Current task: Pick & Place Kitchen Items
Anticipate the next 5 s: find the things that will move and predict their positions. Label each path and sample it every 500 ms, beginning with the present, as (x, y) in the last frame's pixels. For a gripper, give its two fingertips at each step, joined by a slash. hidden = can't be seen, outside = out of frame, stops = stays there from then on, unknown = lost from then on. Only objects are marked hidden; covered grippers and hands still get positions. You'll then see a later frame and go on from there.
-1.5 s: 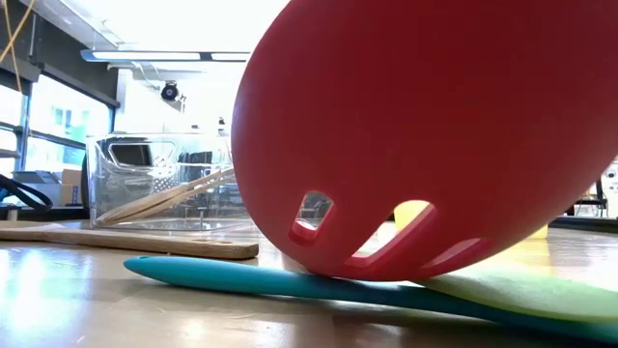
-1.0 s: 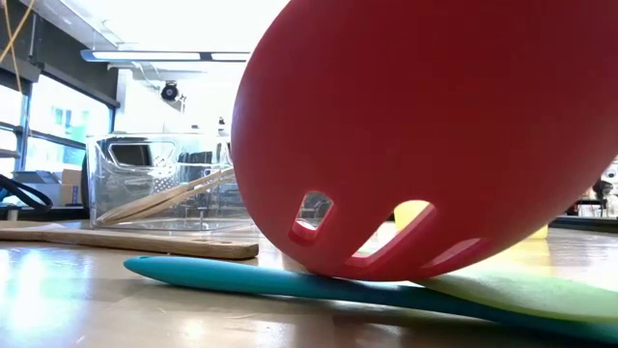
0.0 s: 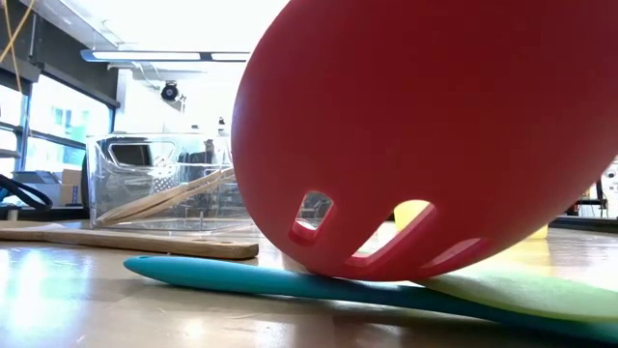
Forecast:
red spatula with wooden handle: hidden hidden hidden hidden hidden hidden hidden (11, 245) (16, 221) (28, 162) (83, 148)
left gripper: outside outside outside outside outside outside outside outside outside (4, 178)/(21, 162) (57, 164)/(85, 150)
right gripper: outside outside outside outside outside (198, 0)/(204, 4) (180, 0)/(196, 77) (163, 10)/(194, 134) (158, 48)/(210, 168) (157, 44)/(207, 165) (158, 54)/(207, 166)

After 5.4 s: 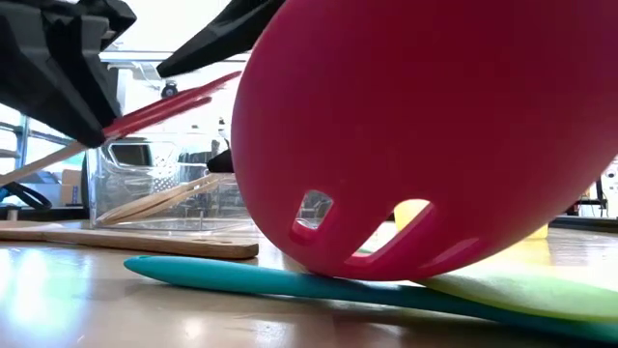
red spatula with wooden handle: (106, 135) (135, 134) (140, 130) (143, 141) (153, 107) (215, 33) (285, 2) hidden hidden hidden hidden
left gripper: (97, 144)/(115, 131) (133, 142)/(151, 131) (137, 136)/(155, 128) (139, 129)/(150, 128) (143, 128)/(152, 123) outside outside outside outside outside outside
right gripper: (159, 71)/(208, 165) (158, 66)/(195, 144) (167, 84)/(189, 131) (183, 124)/(194, 128) (202, 90)/(212, 95) (229, 36)/(238, 42) outside outside outside outside outside

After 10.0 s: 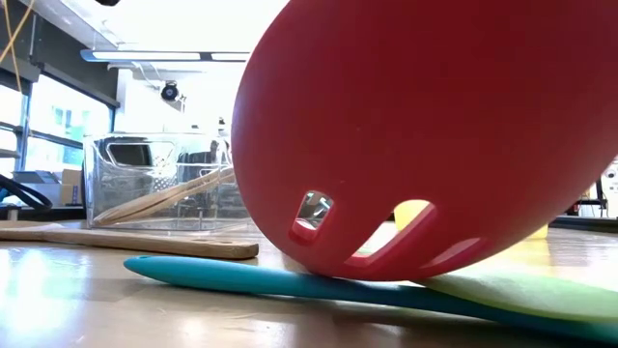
red slotted spoon: (420, 135) (420, 135) (420, 135) (420, 135) (420, 135) (423, 135) (434, 135) (437, 136) (457, 139) (431, 114) (382, 52)
left gripper: outside outside outside (86, 97)/(245, 61) (49, 83)/(288, 57) (102, 35)/(355, 27) (267, 135)/(425, 105) (276, 300)/(423, 215) (372, 222)/(406, 201) (358, 168)/(384, 155) (377, 53)/(402, 46)

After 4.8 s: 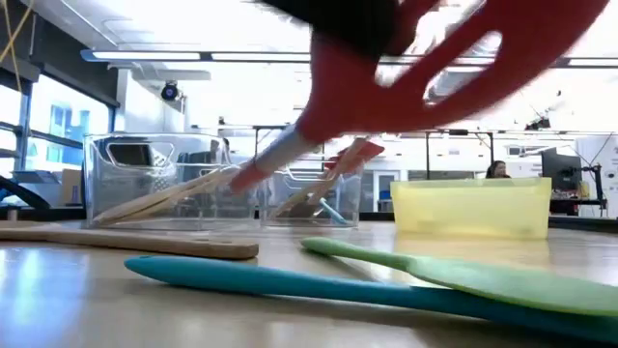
red slotted spoon: (406, 63) (346, 36) (311, 19) hidden hidden hidden hidden hidden hidden hidden hidden

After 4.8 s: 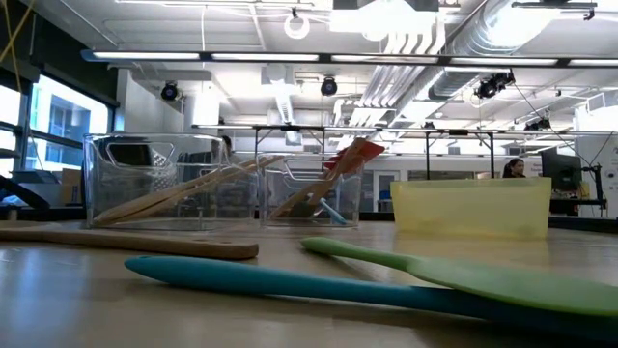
red slotted spoon: hidden hidden hidden hidden hidden hidden hidden hidden hidden (267, 4) (239, 2)

